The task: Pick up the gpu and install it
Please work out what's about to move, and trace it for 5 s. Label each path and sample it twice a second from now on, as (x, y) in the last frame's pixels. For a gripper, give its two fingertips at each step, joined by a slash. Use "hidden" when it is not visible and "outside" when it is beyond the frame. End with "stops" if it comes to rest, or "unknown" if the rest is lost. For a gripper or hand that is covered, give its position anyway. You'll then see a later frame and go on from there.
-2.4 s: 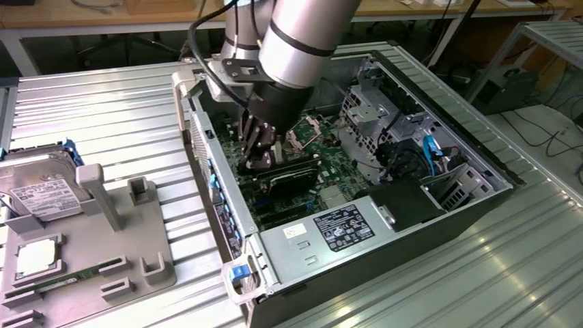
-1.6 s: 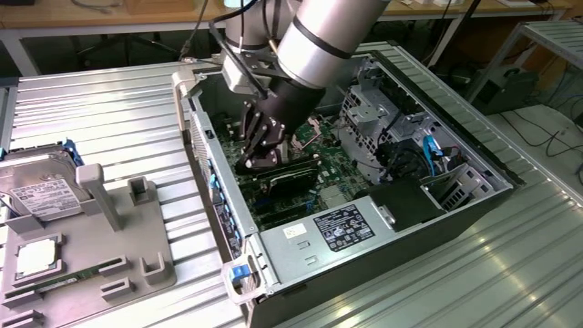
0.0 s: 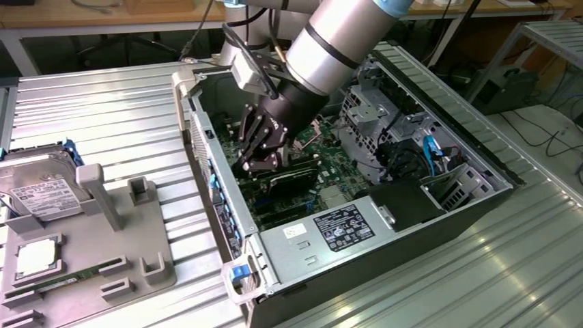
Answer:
gripper: (236, 174)/(237, 174) (236, 175)/(236, 175) (236, 178)/(236, 178) (235, 179)/(235, 179) (235, 182)/(235, 182) (235, 185)/(236, 185) (239, 187)/(239, 187) (240, 182)/(240, 182) (240, 179)/(240, 179) (241, 177)/(241, 178) (241, 174)/(241, 174)

